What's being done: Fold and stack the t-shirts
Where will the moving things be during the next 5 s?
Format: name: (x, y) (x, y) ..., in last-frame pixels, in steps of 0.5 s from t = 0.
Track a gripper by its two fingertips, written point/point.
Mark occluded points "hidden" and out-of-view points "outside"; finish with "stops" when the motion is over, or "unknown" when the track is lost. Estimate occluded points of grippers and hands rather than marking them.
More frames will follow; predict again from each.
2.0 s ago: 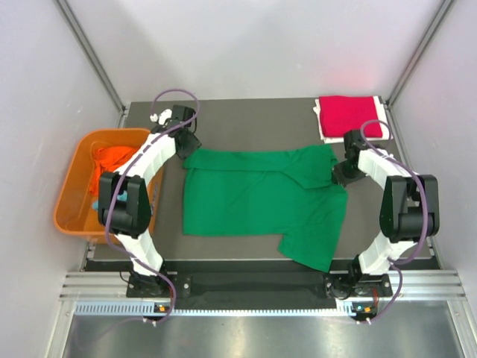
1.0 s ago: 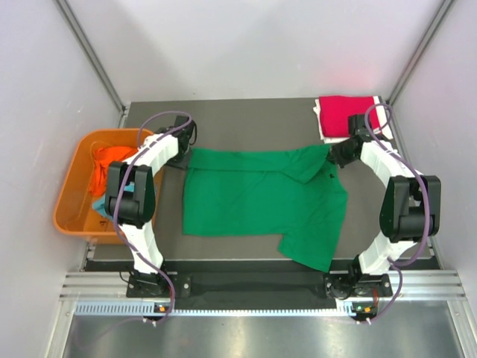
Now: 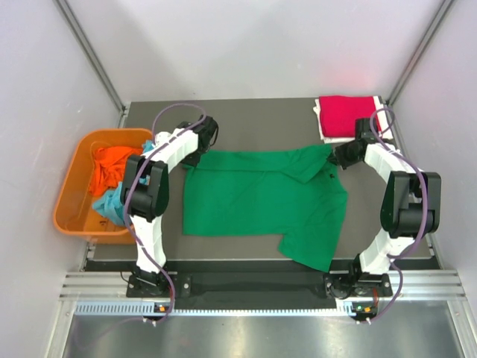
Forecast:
green t-shirt: (270, 200) (270, 200) (270, 200) (270, 200) (270, 200) (270, 199) (270, 195) (271, 191) stops
robot's left gripper: (186, 164)/(187, 159) (187, 171)/(188, 166) (186, 170)/(188, 165) (184, 165)/(186, 160) (183, 167)/(185, 163) (184, 165)/(184, 165) (179, 141)/(179, 141) (181, 127)/(181, 127) (182, 125)/(182, 125) (183, 126)/(183, 126) (186, 130)/(186, 130)
robot's right gripper: (329, 160)/(329, 160) (331, 161)/(331, 161) (334, 163)/(334, 163) (334, 163)/(334, 163) (334, 162)/(334, 162) (334, 162)/(334, 162) (337, 133)/(337, 133) (334, 112)/(334, 112) (330, 113)/(330, 113) (328, 115)/(328, 115) (329, 121)/(329, 121)

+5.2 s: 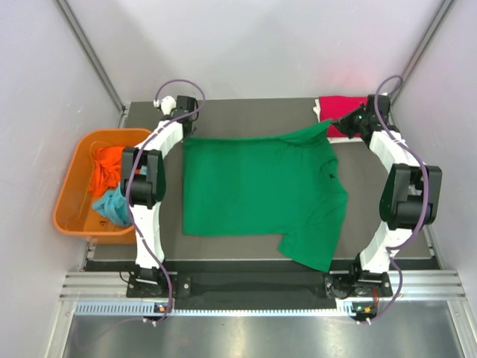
green t-shirt: (268, 192) (270, 198) (270, 200) (271, 201) (271, 202) (271, 202) (271, 202) (271, 202) (271, 202) (273, 199) (276, 194)
robot's left gripper: (184, 136)/(184, 136) (188, 148)/(188, 148) (186, 167)/(186, 167) (185, 170)/(185, 170) (185, 174)/(185, 174) (181, 176)/(191, 173) (207, 167)/(217, 165) (204, 166)/(213, 164) (203, 166)/(212, 163) (201, 163)/(210, 161) (205, 153)/(214, 150)
robot's right gripper: (332, 123)/(332, 123) (340, 145)/(340, 145) (344, 171)/(344, 171) (346, 181)/(346, 181) (347, 185)/(347, 185) (344, 192)/(346, 194) (331, 173)/(340, 178) (332, 151)/(340, 154) (330, 153)/(335, 154) (338, 153)/(338, 153) (348, 150)/(348, 150)

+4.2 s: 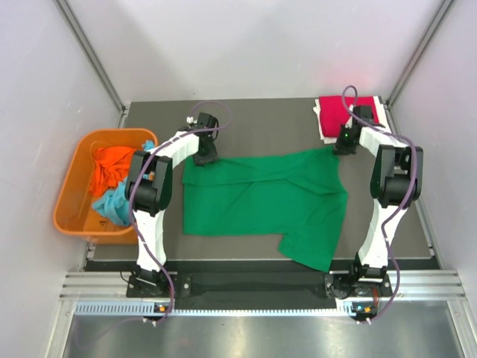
green t-shirt: (271, 202) (275, 197) (278, 192) (278, 192) stops
robot's left gripper: (202, 165)/(212, 163) (202, 161)/(210, 158) (204, 152)/(213, 149) (192, 154)/(205, 151) (183, 208)/(195, 206) (190, 215)/(203, 211) (198, 210)/(208, 207) (207, 187)/(217, 184) (188, 214)/(198, 211) (195, 215)/(195, 215) (214, 189)/(214, 189)
robot's right gripper: (333, 154)/(333, 154) (343, 153)/(343, 153) (350, 147)/(353, 148) (334, 138)/(343, 141) (284, 180)/(291, 180) (287, 174)/(295, 173) (289, 173)/(297, 172) (290, 172)/(298, 172) (291, 172)/(298, 172) (294, 171)/(302, 170) (297, 170)/(306, 170)

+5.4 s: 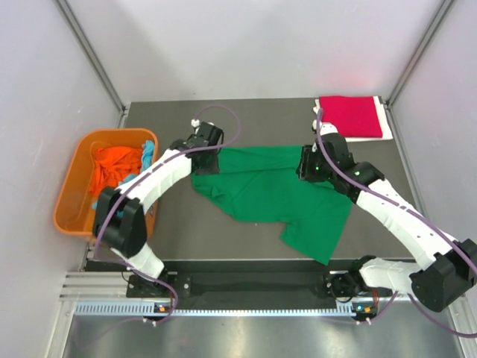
robot's left gripper: (207, 173)/(214, 173) (207, 206)/(211, 206) (211, 202)/(216, 202) (210, 197)/(215, 197) (211, 196)/(214, 196) (198, 192)/(198, 192) (183, 196)/(183, 196) (186, 196)/(186, 196) (206, 185)/(206, 185) (227, 179)/(227, 179) (223, 175)/(229, 178)
robot's right gripper: (299, 170)/(307, 170) (297, 168)/(306, 168) (297, 167)/(306, 167) (299, 166)/(307, 166) (299, 166)/(307, 166) (301, 165)/(309, 165) (304, 165)/(313, 165) (300, 169)/(308, 169) (268, 185)/(276, 183) (277, 177)/(286, 175) (272, 180)/(280, 178)

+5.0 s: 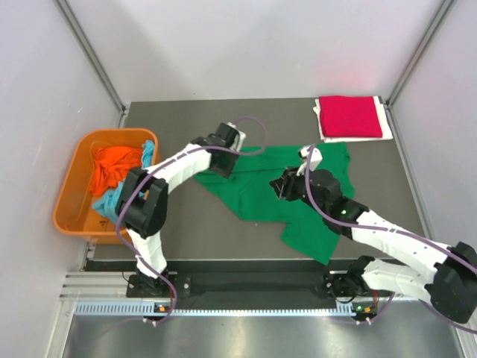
robot's left gripper: (220, 173)/(227, 176) (193, 152)/(200, 152) (197, 155)/(201, 155) stops
robot's right gripper: (271, 181)/(279, 179) (237, 177)/(244, 174) (226, 170)/(232, 170) (240, 174)/(246, 177) (239, 177)/(244, 181) (238, 179)/(242, 182) (238, 179)/(243, 183) (237, 174)/(242, 178) (235, 174)/(239, 178) (237, 178)/(237, 178) (224, 183)/(224, 183)

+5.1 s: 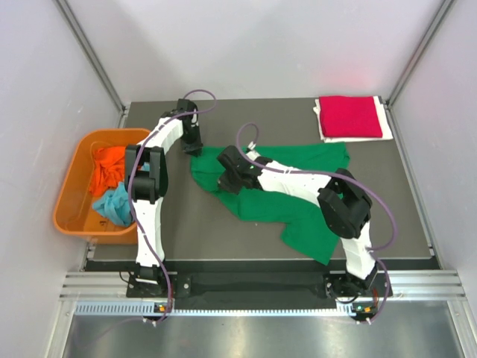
green t-shirt: (282, 190) (279, 191) (276, 191) (271, 191) stops
robot's left gripper: (196, 156)/(199, 155) (196, 156)/(199, 156) (196, 156)/(199, 155) (192, 155)/(199, 154) (190, 140)/(200, 138) (217, 175)/(225, 174) (242, 167)/(249, 166) (288, 173)/(295, 170) (300, 180)/(307, 177) (304, 180)/(310, 176) (309, 176)/(309, 176)
robot's right gripper: (220, 186)/(220, 186) (206, 205)/(206, 205) (185, 209)/(186, 211) (195, 198)/(202, 202) (314, 178)/(318, 184) (350, 188)/(353, 194) (343, 185)/(346, 190) (339, 186)/(341, 190) (339, 187)/(339, 187) (339, 182)/(339, 182) (338, 180)/(338, 180)

